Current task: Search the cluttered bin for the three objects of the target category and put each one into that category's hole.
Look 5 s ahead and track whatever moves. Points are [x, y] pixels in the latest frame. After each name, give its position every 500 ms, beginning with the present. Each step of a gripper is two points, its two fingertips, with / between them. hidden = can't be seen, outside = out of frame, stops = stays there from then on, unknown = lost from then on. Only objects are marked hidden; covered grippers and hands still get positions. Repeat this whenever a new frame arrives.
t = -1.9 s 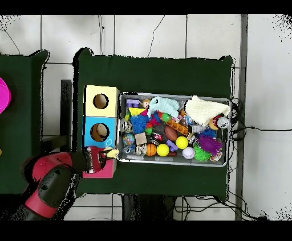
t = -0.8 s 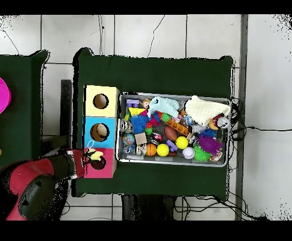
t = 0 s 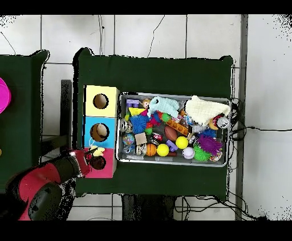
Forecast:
small yellow plush toy with loop: [98, 151] [105, 156] [103, 158] [100, 161] [103, 162] [104, 162] [103, 162] stops
gripper: [100, 152]/[100, 153] [107, 155]/[107, 157] [106, 159]/[107, 160] [102, 161]/[103, 163] [106, 163]/[107, 164] [107, 162]/[107, 164] [106, 162]/[106, 164] [106, 162]/[106, 163] [103, 159]/[105, 168] stops

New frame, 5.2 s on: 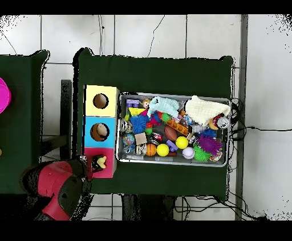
small yellow plush toy with loop: [101, 162] [98, 162] [97, 162] [97, 162] [96, 162] [94, 160] hidden hidden hidden hidden hidden
gripper: [103, 158]/[103, 167] [99, 158]/[99, 167] [98, 157]/[98, 167] [98, 158]/[98, 167] [96, 158]/[96, 167] [91, 155]/[91, 165] [86, 152]/[86, 161] [86, 149]/[87, 157] [87, 155]/[87, 155] [86, 154]/[86, 154] [84, 159]/[84, 159]

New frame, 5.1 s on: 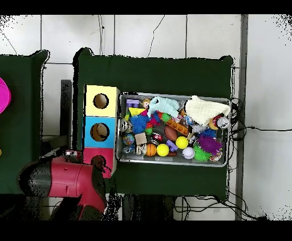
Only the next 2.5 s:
gripper: [85, 159]/[85, 159] [92, 152]/[92, 152] [116, 143]/[116, 143] [138, 146]/[138, 146] [140, 149]/[140, 149] [136, 151]/[136, 151]

